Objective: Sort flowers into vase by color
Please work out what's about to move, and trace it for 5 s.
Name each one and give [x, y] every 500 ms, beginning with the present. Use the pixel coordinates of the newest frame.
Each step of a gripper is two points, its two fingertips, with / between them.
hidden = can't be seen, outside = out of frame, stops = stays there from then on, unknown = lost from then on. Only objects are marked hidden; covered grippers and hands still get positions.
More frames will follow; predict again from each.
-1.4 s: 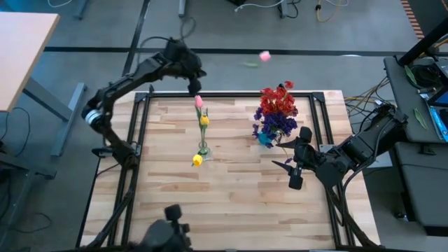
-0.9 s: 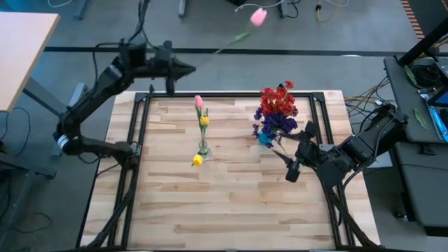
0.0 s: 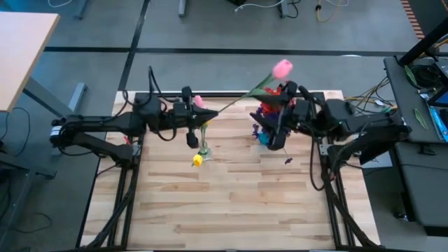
pink tulip: [260, 86] [261, 90] [261, 93] [260, 97] [220, 126] [206, 138] [206, 133] [205, 130] [206, 133] [207, 139] [208, 143]
robot's left gripper: [218, 113]/[218, 113] [224, 115]/[224, 115] [224, 115]/[224, 115] [209, 108]/[212, 118] [186, 106]/[190, 119] [184, 111]/[188, 124] [184, 111]/[187, 124] [186, 111]/[189, 125] [186, 112]/[190, 125] [186, 112]/[190, 125] [183, 136]/[183, 149]
robot's right gripper: [251, 113]/[254, 99] [245, 100]/[250, 87] [246, 96]/[247, 96] [244, 102]/[244, 102] [213, 133]/[213, 133] [201, 134]/[201, 134] [202, 130]/[202, 129] [201, 131]/[201, 131] [203, 136]/[205, 128] [210, 138]/[213, 121] [231, 148]/[232, 126]

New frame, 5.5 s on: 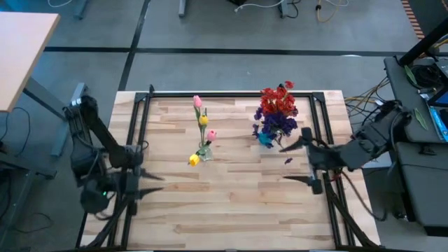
robot's left gripper: [165, 180]/[164, 187] [168, 184]/[168, 184] [183, 177]/[183, 177] [178, 165]/[178, 165] [180, 154]/[180, 154] [179, 154]/[179, 154] [179, 152]/[179, 152] [179, 147]/[179, 147] stops
robot's right gripper: [282, 176]/[278, 152] [302, 180]/[294, 159] [297, 180]/[290, 160] [289, 182]/[282, 162] [290, 166]/[284, 145] [302, 162]/[297, 142] [292, 168]/[288, 149] [288, 158]/[286, 142] [288, 157]/[287, 142] [283, 153]/[284, 138] [282, 150]/[282, 136]

